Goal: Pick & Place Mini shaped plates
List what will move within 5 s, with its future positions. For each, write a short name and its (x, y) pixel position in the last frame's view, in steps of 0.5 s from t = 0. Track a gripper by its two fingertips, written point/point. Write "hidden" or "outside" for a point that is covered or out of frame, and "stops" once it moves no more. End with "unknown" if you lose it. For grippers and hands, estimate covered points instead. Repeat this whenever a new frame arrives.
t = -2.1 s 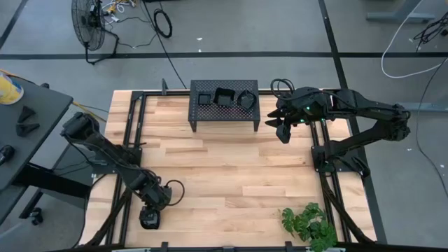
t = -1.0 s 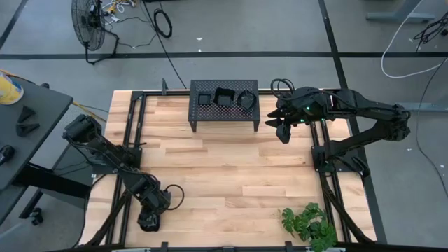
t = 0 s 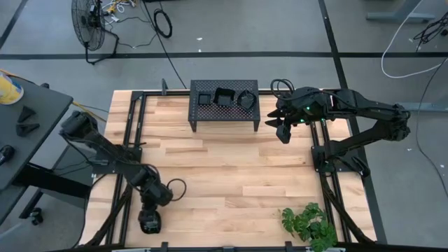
small black plate: (150, 223) (183, 202) (205, 173) (219, 158) (233, 152) (243, 153) (244, 158) stops
robot's left gripper: (152, 213)/(152, 213) (178, 194)/(178, 194) (199, 170)/(199, 170) (208, 157)/(208, 157) (224, 150)/(224, 150) (238, 154)/(238, 154) (236, 158)/(236, 158) (234, 160)/(235, 160) (232, 161)/(238, 160) (231, 158)/(241, 160) (222, 153)/(229, 160)
robot's right gripper: (265, 123)/(267, 116) (265, 123)/(267, 116) (266, 124)/(269, 117) (266, 120)/(269, 114) (266, 120)/(268, 113) (267, 121)/(270, 114) (268, 121)/(270, 115) (268, 122)/(270, 115) (268, 121)/(270, 115) (268, 122)/(271, 115) (261, 136)/(264, 131)

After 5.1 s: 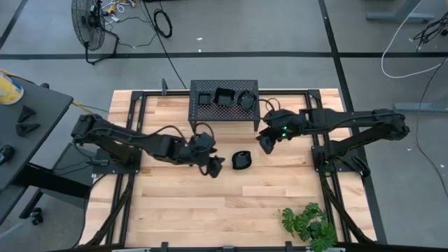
robot's left gripper: (218, 151)/(225, 160) (203, 161)/(207, 169) (193, 169)/(193, 170) (183, 164)/(183, 164) (183, 161)/(183, 162) stops
robot's right gripper: (257, 138)/(260, 133) (249, 149)/(253, 144) (239, 153)/(246, 148) (243, 155)/(252, 152) (245, 159)/(255, 156) (242, 159)/(251, 156) (243, 160)/(253, 157) (245, 160)/(251, 158) stops

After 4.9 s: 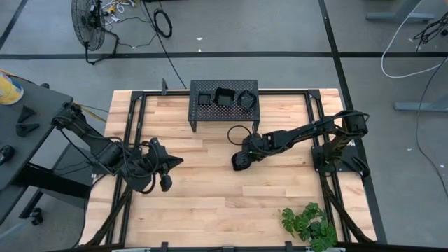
small black plate: (241, 161) (239, 163) (234, 162) (236, 156) (238, 147) (246, 124) (255, 102) (250, 98) stops
robot's left gripper: (183, 160)/(183, 161) (183, 160)/(183, 161) (183, 163)/(183, 164) (183, 163)/(183, 164) (190, 157)/(190, 157) (193, 140)/(193, 140) (194, 134)/(194, 135) (194, 131)/(194, 131) stops
robot's right gripper: (248, 158)/(248, 158) (245, 159)/(245, 159) (241, 158)/(241, 158) (241, 153)/(241, 153) (244, 143)/(244, 143) (250, 121)/(250, 121) (261, 95)/(261, 95) (255, 97)/(255, 97) (255, 89)/(255, 89) stops

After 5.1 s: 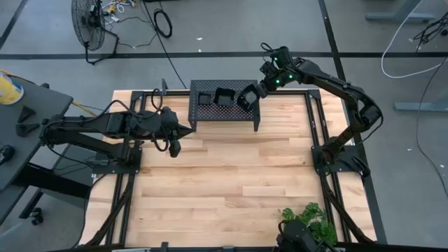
robot's left gripper: (192, 131)/(192, 131) (192, 131)/(192, 131) (192, 131)/(192, 131) (192, 131)/(192, 131) (183, 126)/(183, 126) (167, 123)/(167, 123) stops
robot's right gripper: (254, 90)/(255, 89) (252, 90)/(255, 87) (252, 92)/(256, 88) (256, 99)/(257, 96) (265, 108)/(265, 108) (273, 120)/(273, 120) (272, 119)/(272, 118) stops

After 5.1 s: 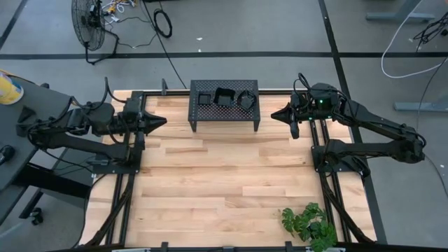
robot's right gripper: (271, 117)/(271, 116) (271, 117)/(271, 116) (268, 125)/(268, 124) (270, 136)/(269, 135) (274, 136)/(273, 135) (276, 145)/(276, 144) (278, 155)/(277, 154) (278, 156)/(278, 154) (280, 157)/(280, 156) (280, 156)/(280, 155) (279, 153)/(278, 152)

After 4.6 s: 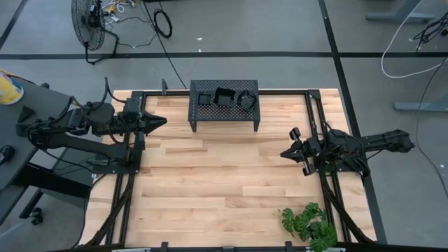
robot's left gripper: (166, 120)/(167, 121) (166, 120)/(167, 121) (166, 120)/(167, 121) (166, 120)/(167, 121) (166, 120)/(167, 121) (166, 119)/(166, 121) (182, 126)/(182, 128) (172, 136)/(172, 138) (170, 139)/(170, 141) (171, 139)/(171, 141) (174, 143)/(174, 145)

